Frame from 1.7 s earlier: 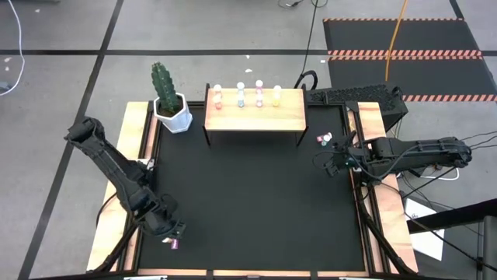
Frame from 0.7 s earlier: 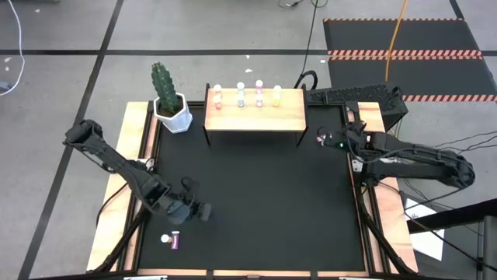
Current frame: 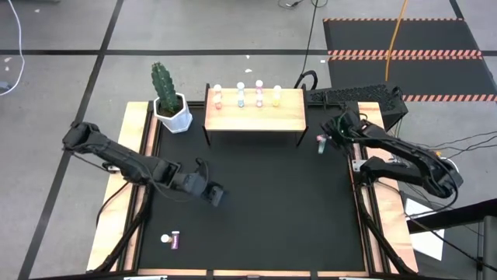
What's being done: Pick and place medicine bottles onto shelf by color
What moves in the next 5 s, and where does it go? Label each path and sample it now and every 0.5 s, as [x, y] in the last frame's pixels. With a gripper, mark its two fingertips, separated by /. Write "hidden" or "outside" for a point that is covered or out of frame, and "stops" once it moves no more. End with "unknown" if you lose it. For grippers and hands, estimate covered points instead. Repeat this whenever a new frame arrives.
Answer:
red bottle with white cap: [323, 138] [325, 138] [325, 138] [320, 140] [315, 141] [298, 145] [276, 145] [273, 142] [273, 140] [273, 138] [272, 136]
green bottle with white cap: [322, 146] [320, 154] [319, 158] [319, 158] [319, 158] hidden hidden hidden hidden hidden hidden
left gripper: [219, 190]/[214, 197] [227, 179]/[223, 185] [233, 169]/[230, 175] [237, 158]/[235, 166] [241, 148]/[240, 157] [250, 130]/[255, 142] [278, 129]/[276, 146] [278, 131]/[276, 146] [278, 129]/[276, 142] [278, 127]/[277, 137] [277, 127]/[277, 135]
right gripper: [323, 133]/[326, 142] [325, 133]/[330, 140] [325, 134]/[329, 140] [319, 136]/[322, 142] [313, 138]/[314, 144] [297, 141]/[295, 146] [277, 140]/[275, 147] [275, 138]/[273, 145] [274, 135]/[273, 143] [273, 131]/[272, 141] [274, 130]/[271, 141]

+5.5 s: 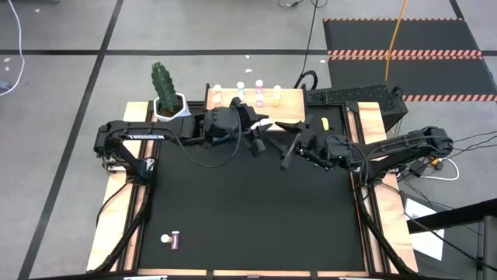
red bottle with white cap: [264, 126] [231, 108] [220, 113] stops
left gripper: [269, 117]/[273, 124] [234, 100]/[238, 107] [223, 105]/[227, 110] [220, 106]/[225, 110] [220, 106]/[225, 110] [220, 106]/[225, 112] [213, 104]/[223, 115] [196, 118]/[208, 131] [187, 162]/[191, 171] [203, 192]/[197, 200] [210, 183]/[203, 191]
right gripper: [275, 123]/[269, 138] [276, 124]/[268, 139] [276, 124]/[269, 139] [277, 124]/[269, 138] [278, 124]/[269, 138] [278, 124]/[269, 138] [278, 124]/[269, 138] [278, 124]/[270, 138] [291, 135]/[283, 146] [319, 153]/[313, 161] [319, 152]/[314, 162]

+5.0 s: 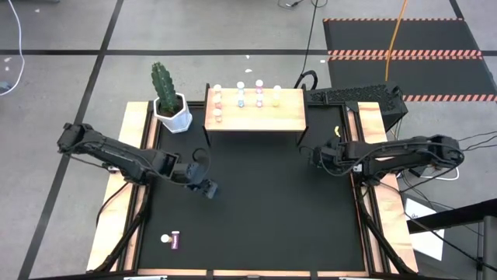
green bottle with white cap: hidden hidden hidden hidden hidden hidden [285, 153] [279, 153] [278, 150] [277, 147] [271, 133]
left gripper: [210, 183]/[203, 191] [211, 177]/[205, 186] [211, 173]/[206, 182] [211, 170]/[206, 180] [226, 162]/[223, 174] [242, 154]/[240, 168] [259, 146]/[259, 163] [276, 139]/[276, 158] [278, 138]/[278, 153] [281, 138]/[281, 149] [274, 125]/[276, 134]
right gripper: [319, 152]/[314, 162] [321, 153]/[314, 160] [322, 155]/[314, 158] [322, 159]/[315, 156] [309, 157]/[304, 158] [296, 156]/[293, 161] [285, 155]/[282, 160] [279, 152]/[275, 157] [278, 149]/[274, 155] [277, 147]/[273, 153] [280, 141]/[273, 149]

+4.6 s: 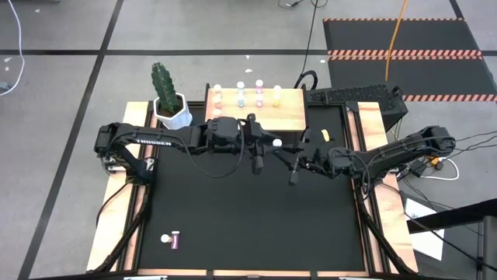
green bottle with white cap: [277, 146] [269, 130] [262, 114] [240, 99] [239, 115] stops
left gripper: [281, 138]/[281, 148] [273, 122]/[275, 131] [264, 106]/[268, 114] [241, 89]/[247, 96] [241, 107]/[245, 114] [244, 107]/[248, 114] [241, 104]/[245, 110] [241, 104]/[245, 112] [241, 97]/[248, 107] [239, 98]/[244, 110] [203, 135]/[205, 145]
right gripper: [276, 146]/[273, 152] [280, 140]/[273, 149] [284, 133]/[273, 145] [283, 137]/[273, 150] [283, 137]/[273, 150] [283, 135]/[274, 149] [283, 135]/[273, 148] [284, 134]/[273, 146] [284, 134]/[273, 146] [276, 142]/[270, 156] [275, 161]/[270, 172]

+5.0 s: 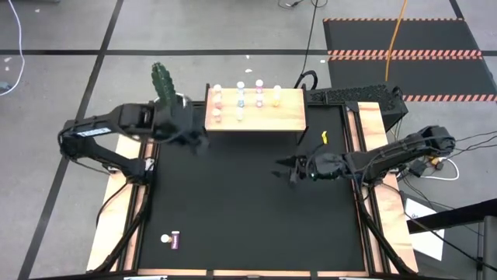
purple bottle with white cap: [175, 240] [175, 240] [175, 240] [175, 240] [175, 240] [175, 240] [189, 225] [224, 185] [259, 146] [272, 108] [273, 104]
left gripper: [203, 135]/[205, 145] [189, 192]/[181, 200] [184, 213]/[175, 217] [181, 228]/[171, 229] [180, 232]/[172, 232] [180, 234]/[173, 234] [193, 219]/[188, 220] [227, 181]/[223, 184] [262, 142]/[259, 148] [271, 101]/[275, 108] [273, 96]/[278, 104]
right gripper: [275, 161]/[270, 172] [269, 184]/[264, 194] [267, 187]/[261, 194] [265, 190]/[259, 196] [266, 193]/[259, 199] [266, 194]/[259, 200] [272, 189]/[266, 196] [288, 176]/[282, 185] [304, 163]/[298, 174] [308, 159]/[300, 168] [306, 149]/[299, 158]

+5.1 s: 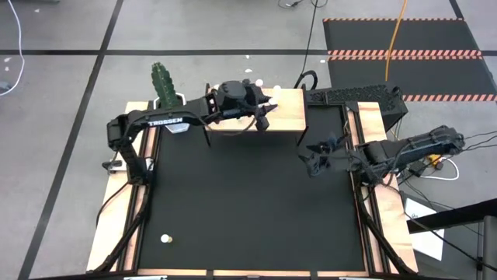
purple bottle with white cap: [273, 105] [284, 117] [286, 123] [287, 126] [286, 128] [284, 131] [282, 135] stops
left gripper: [273, 97]/[278, 105] [284, 109]/[287, 117] [286, 115]/[288, 124] [287, 117]/[288, 126] [285, 119]/[285, 128] [282, 121]/[281, 131] [280, 123]/[276, 135] [280, 128]/[275, 139] [280, 127]/[277, 138] [280, 126]/[278, 134] [280, 126]/[278, 133]
right gripper: [305, 146]/[298, 156] [294, 121]/[290, 136] [290, 122]/[287, 135] [289, 126]/[287, 135] [289, 130]/[287, 136] [287, 134]/[286, 140] [285, 138]/[284, 143] stops

